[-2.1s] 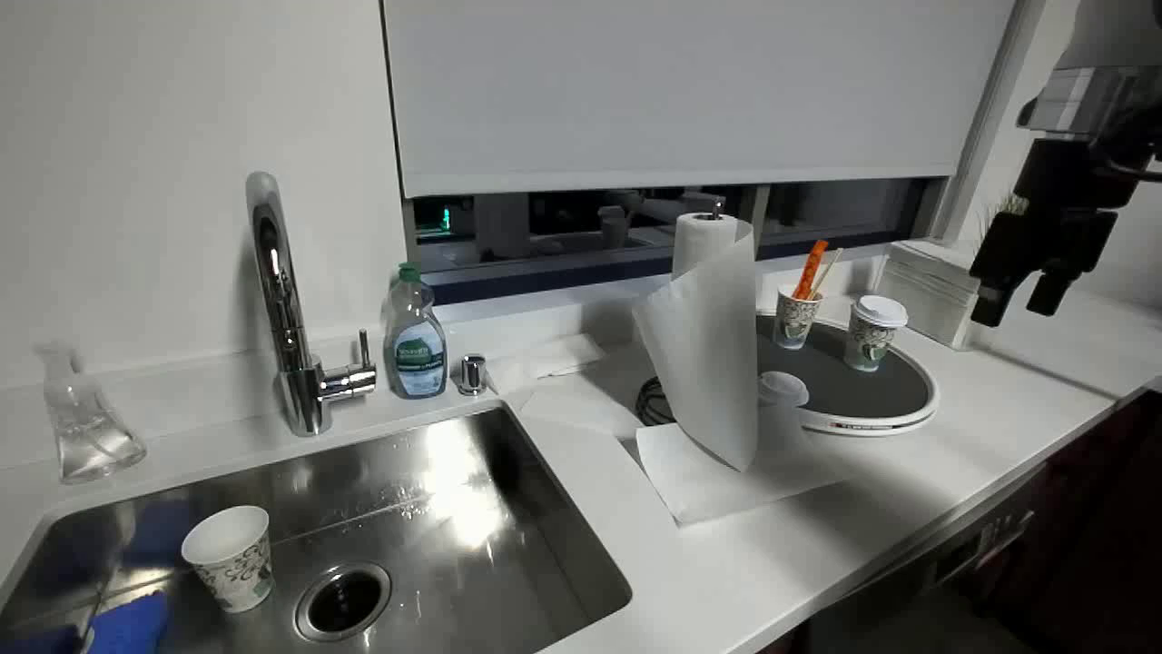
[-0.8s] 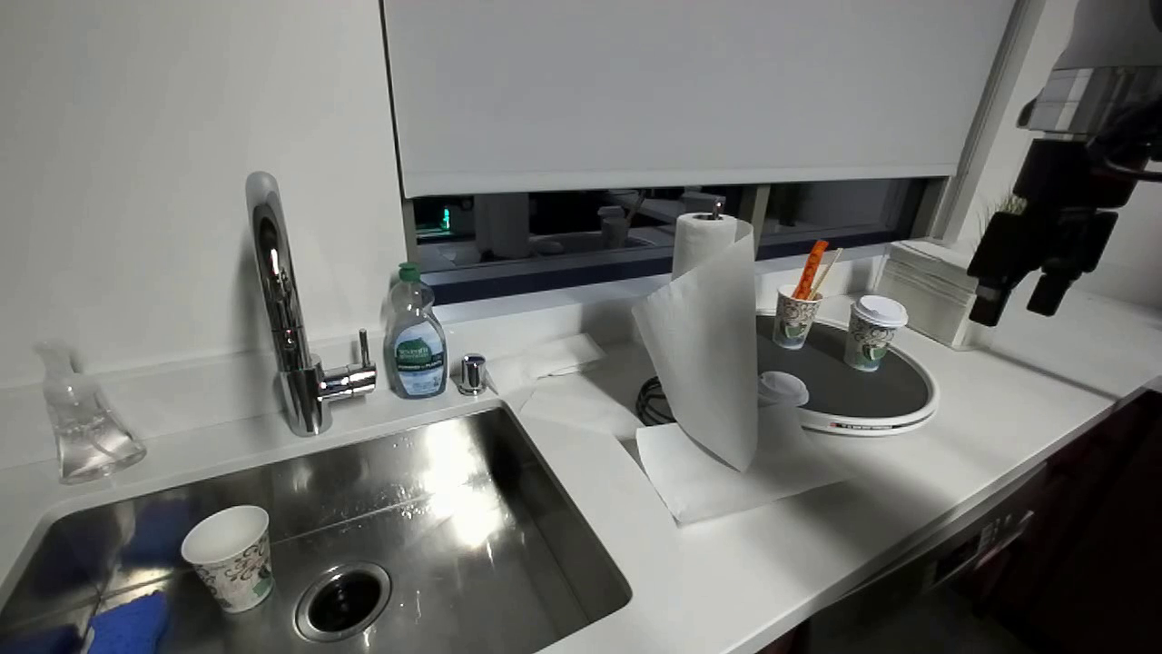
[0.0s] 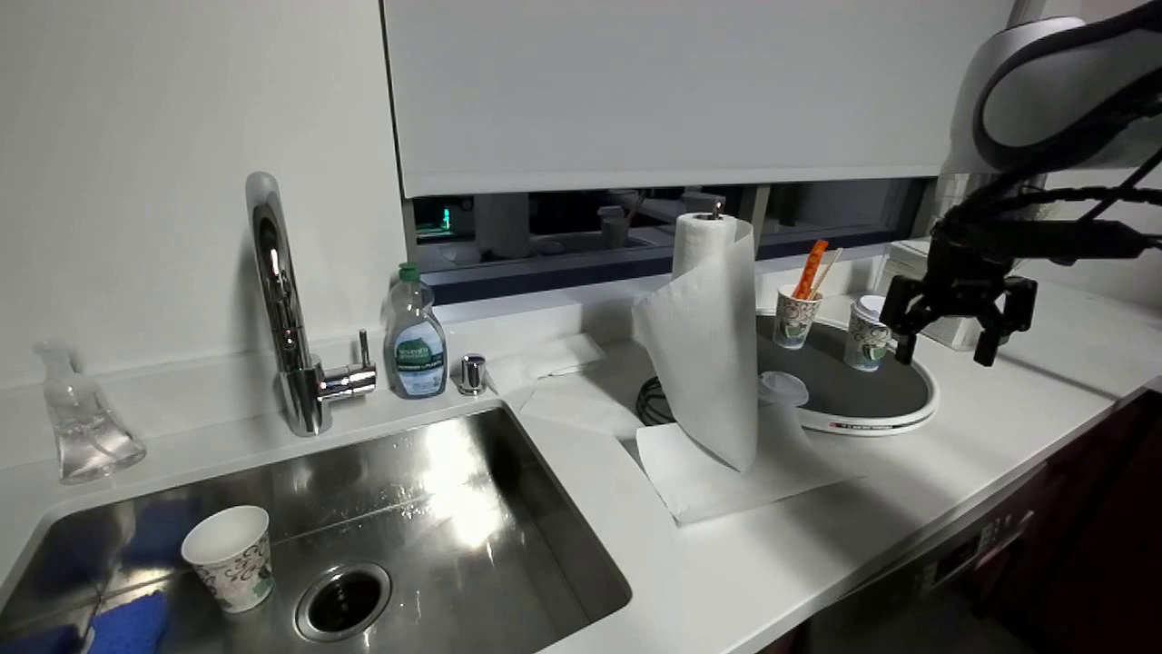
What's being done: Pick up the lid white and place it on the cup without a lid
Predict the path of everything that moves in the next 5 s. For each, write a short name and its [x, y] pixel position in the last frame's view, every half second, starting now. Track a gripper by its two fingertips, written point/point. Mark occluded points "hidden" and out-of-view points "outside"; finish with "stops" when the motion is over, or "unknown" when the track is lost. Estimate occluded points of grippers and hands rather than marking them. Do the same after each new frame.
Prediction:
gripper: [978, 362]/[905, 362] [962, 357]/[888, 354] [926, 352]/[858, 348] [945, 362]/[877, 358] [944, 360]/[876, 356] [943, 360]/[876, 355] [885, 347]/[825, 333] [828, 352]/[777, 332] [812, 360]/[761, 342] [787, 372]/[747, 356] [770, 368]/[733, 348]

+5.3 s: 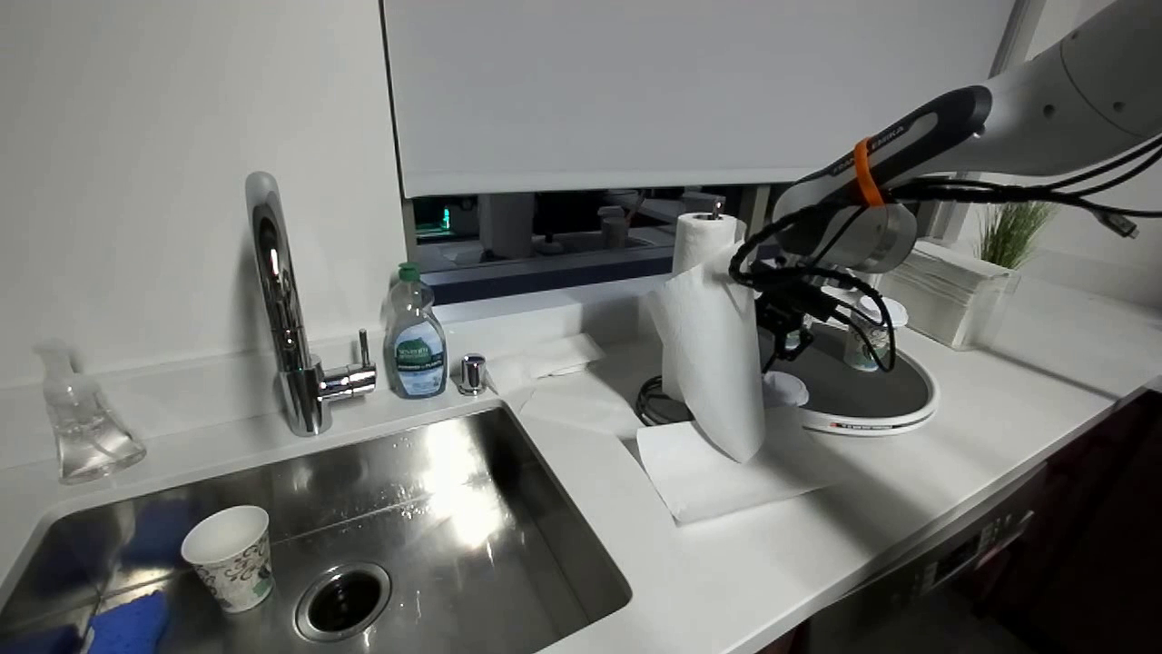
white cup lid: [781, 389] [784, 390] [785, 391] [786, 391] [786, 391] [785, 391] [784, 390] [783, 387] [809, 350] [836, 311] [856, 275]
gripper: [765, 371]/[737, 354] [765, 376]/[742, 362] [769, 372]/[745, 357] [772, 374]/[748, 359] [774, 378]/[748, 363] [773, 380]/[750, 367] [769, 382]/[756, 374] [768, 375]/[764, 373] [798, 345]/[794, 343] [842, 279]/[838, 277] [845, 269]/[841, 267]

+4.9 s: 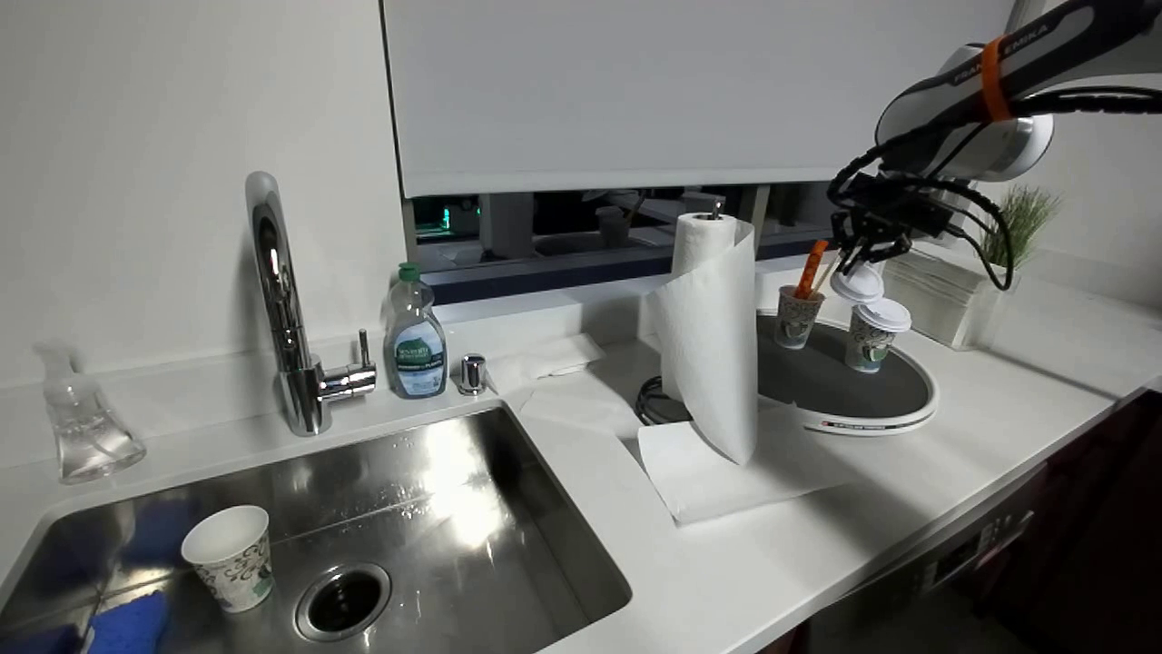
white cup lid: [857, 282] [855, 259] [853, 251] [837, 261] [821, 271] [814, 275] [810, 282] stops
gripper: [845, 272]/[842, 271] [845, 247]/[842, 245] [842, 240]/[839, 238] [813, 247]/[809, 245] [812, 262]/[808, 261] [803, 265]/[800, 263] [801, 275]/[797, 274] [795, 272]/[791, 271] [795, 272]/[792, 271] [796, 273]/[793, 272] [796, 272]/[784, 269]

